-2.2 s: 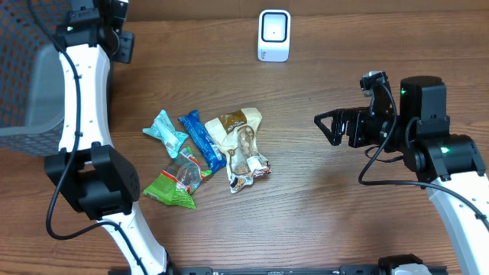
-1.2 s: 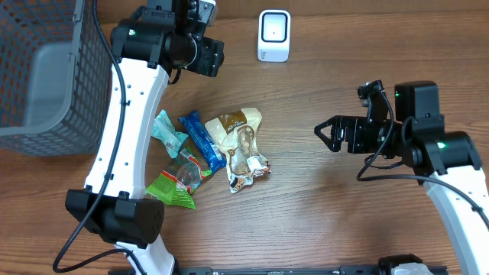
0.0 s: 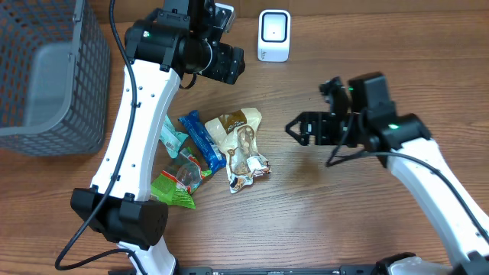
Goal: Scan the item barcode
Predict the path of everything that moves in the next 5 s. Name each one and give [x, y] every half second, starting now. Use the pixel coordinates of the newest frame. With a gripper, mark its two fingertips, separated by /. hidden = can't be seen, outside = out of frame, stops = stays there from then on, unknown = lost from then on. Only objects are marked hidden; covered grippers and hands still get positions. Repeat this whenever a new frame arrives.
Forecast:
beige snack pouch: [239, 147] [239, 147] [239, 147] [239, 147] [247, 146] [255, 146] [285, 145] [307, 136] [292, 148] [282, 167] [280, 173]
robot's right gripper: [286, 130]/[311, 129] [260, 130]/[285, 126] [252, 127]/[275, 124] [242, 128]/[265, 127] [235, 135]/[248, 136] [254, 131]/[258, 132] [294, 128]/[298, 130] [329, 111]/[334, 111] [301, 130]/[305, 128] [247, 162]/[277, 145] [266, 129]/[302, 127]

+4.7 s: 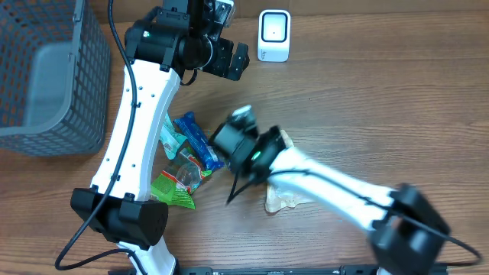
beige snack pouch: [281, 173] [280, 173] [278, 173] [273, 161] [279, 134] [280, 117] [282, 96] [289, 60] [293, 36] [294, 35] [300, 28]
robot's left gripper: [206, 51]/[245, 62] [206, 51]/[245, 62] [206, 54]/[244, 64] [202, 53]/[241, 64] [188, 49]/[229, 59] [187, 51]/[228, 60] [188, 54]/[229, 63] [188, 54]/[229, 63] [162, 53]/[204, 52] [134, 60]/[174, 48] [134, 60]/[174, 48]
robot's right gripper: [239, 149]/[274, 136] [263, 149]/[297, 146] [265, 169]/[284, 167] [271, 165]/[272, 165] [280, 129]/[280, 129] [292, 103]/[292, 103] [284, 96]/[284, 96] [285, 57]/[285, 58] [296, 29]/[296, 29] [294, 42]/[294, 42] [302, 6]/[303, 6]

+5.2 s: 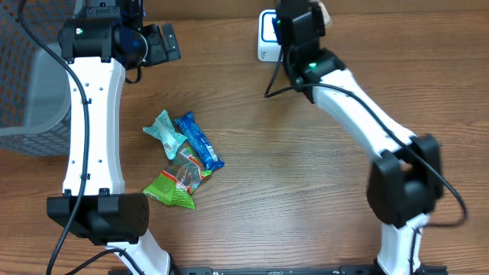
beige snack pouch: [304, 23] [294, 20] [283, 17] [277, 23] [308, 56] [363, 100] [372, 127] [381, 130] [384, 129] [384, 133] [384, 133]
robot's right gripper: [300, 6]/[300, 6] [287, 16]/[288, 16] [281, 19]/[282, 19] [277, 29]/[277, 29] [290, 57]/[290, 56] [373, 103]/[373, 103] [377, 129]/[377, 130] [385, 125]/[385, 125] [378, 123]/[400, 123] [352, 85]/[370, 86] [258, 101]/[276, 95]

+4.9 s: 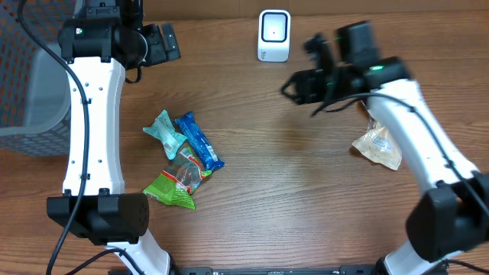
blue cookie packet: [199, 141] [199, 141] [199, 141] [208, 138] [219, 134] [263, 134] [265, 136] [265, 137] [265, 137] [265, 139] [266, 145]
robot's right gripper: [276, 94]/[292, 90] [222, 129]/[239, 120] [206, 156]/[222, 146] [206, 162]/[216, 156] [217, 158]/[223, 156] [272, 152]/[278, 147] [256, 132]/[273, 124] [248, 105]/[263, 105] [246, 101]/[261, 103] [243, 103]/[259, 104] [237, 120]/[249, 120]

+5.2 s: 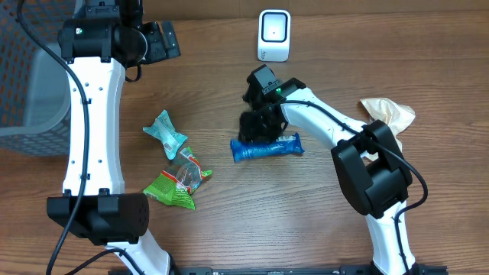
blue cookie packet: [267, 147] [272, 156] [275, 162] [276, 164] [283, 139] [284, 133] [284, 132] [285, 131] [285, 129] [279, 100] [279, 65]
robot's right gripper: [240, 140]/[252, 140] [273, 123]/[293, 126] [267, 151]/[285, 157] [260, 176]/[276, 182] [277, 152]/[289, 155] [282, 135]/[300, 134] [283, 128]/[298, 129] [285, 135]/[290, 136] [288, 134]/[289, 134] [277, 95]/[277, 95] [278, 77]/[278, 77]

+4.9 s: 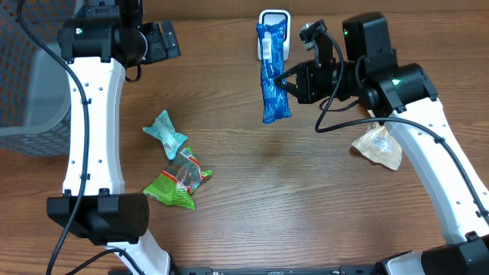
blue cookie packet: [273, 71] [305, 40] [295, 25] [289, 26] [292, 27] [291, 29] [283, 37] [309, 66] [419, 93] [428, 137] [430, 141]
robot's right gripper: [277, 81]/[277, 81] [305, 55]/[305, 55] [297, 33]/[297, 33] [296, 32]/[296, 32] [297, 33]/[297, 33] [297, 31]/[297, 31] [281, 50]/[281, 50] [308, 50]/[308, 50] [423, 107]/[423, 107] [435, 135]/[439, 137] [408, 92]/[422, 99]

